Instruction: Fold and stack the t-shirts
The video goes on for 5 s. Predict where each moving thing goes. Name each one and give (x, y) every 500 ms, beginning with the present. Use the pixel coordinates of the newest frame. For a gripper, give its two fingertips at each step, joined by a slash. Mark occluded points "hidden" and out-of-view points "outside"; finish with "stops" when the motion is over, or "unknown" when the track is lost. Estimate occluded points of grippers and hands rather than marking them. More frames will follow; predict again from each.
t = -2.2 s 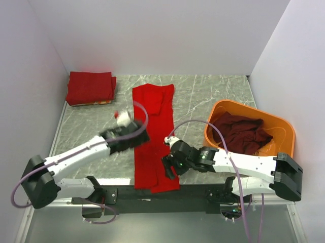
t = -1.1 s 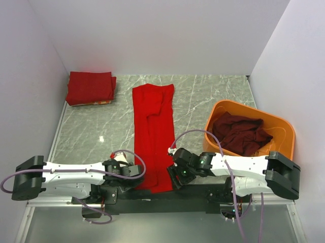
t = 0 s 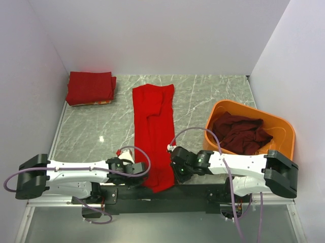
bright red t-shirt: (154, 136) (154, 125) (154, 118) (154, 116) (154, 116) (154, 116) (154, 116) (153, 121) (152, 131) (153, 131) (153, 124)
left gripper: (140, 184)/(143, 182) (143, 154)/(145, 152) (141, 127)/(143, 125) (136, 122)/(144, 116) (128, 128)/(145, 116) (126, 141)/(141, 132) (129, 149)/(139, 142) (135, 152)/(138, 149) (134, 160)/(136, 158) (133, 152)/(135, 149) (133, 124)/(135, 122)
right gripper: (176, 182)/(179, 181) (170, 156)/(172, 156) (168, 131)/(171, 131) (166, 120)/(171, 120) (166, 121)/(175, 121) (170, 135)/(179, 135) (172, 143)/(178, 142) (174, 150)/(176, 149) (175, 158)/(178, 157) (176, 149)/(178, 149) (174, 125)/(177, 125)

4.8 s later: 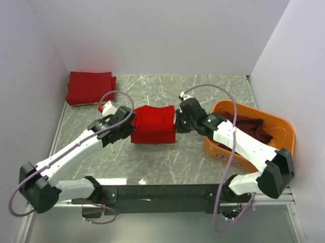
bright red t-shirt: (153, 125) (151, 122) (152, 120) (152, 119) (152, 119) (151, 119) (149, 119) (139, 113) (114, 93) (107, 82) (102, 83)
left gripper: (133, 131)/(135, 129) (133, 111)/(135, 109) (134, 106)/(137, 104) (122, 113)/(143, 101) (120, 123)/(142, 113) (127, 119)/(141, 113) (131, 118)/(137, 115) (132, 107)/(135, 106) (109, 78)/(112, 76) (100, 62)/(103, 61) (90, 63)/(92, 61)
right gripper: (176, 131)/(178, 132) (172, 112)/(174, 113) (171, 106)/(174, 107) (167, 103)/(179, 104) (175, 124)/(188, 124) (179, 127)/(193, 128) (180, 130)/(193, 130) (180, 131)/(193, 131) stops

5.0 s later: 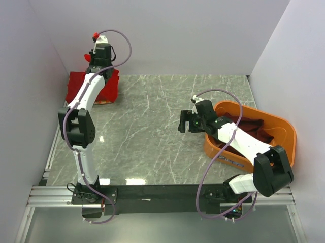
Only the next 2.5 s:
bright red t-shirt: (102, 83) (97, 86) (93, 86) stops
left gripper: (90, 62)/(93, 61) (81, 72)/(84, 71) (76, 82)/(82, 81) (68, 81)/(83, 78) (83, 87)/(94, 86) (133, 138)/(123, 121)
right gripper: (181, 132)/(192, 132) (181, 133)/(192, 133) (181, 132)/(192, 132) (181, 130)/(192, 129) (182, 128)/(195, 129) (187, 134)/(201, 136)

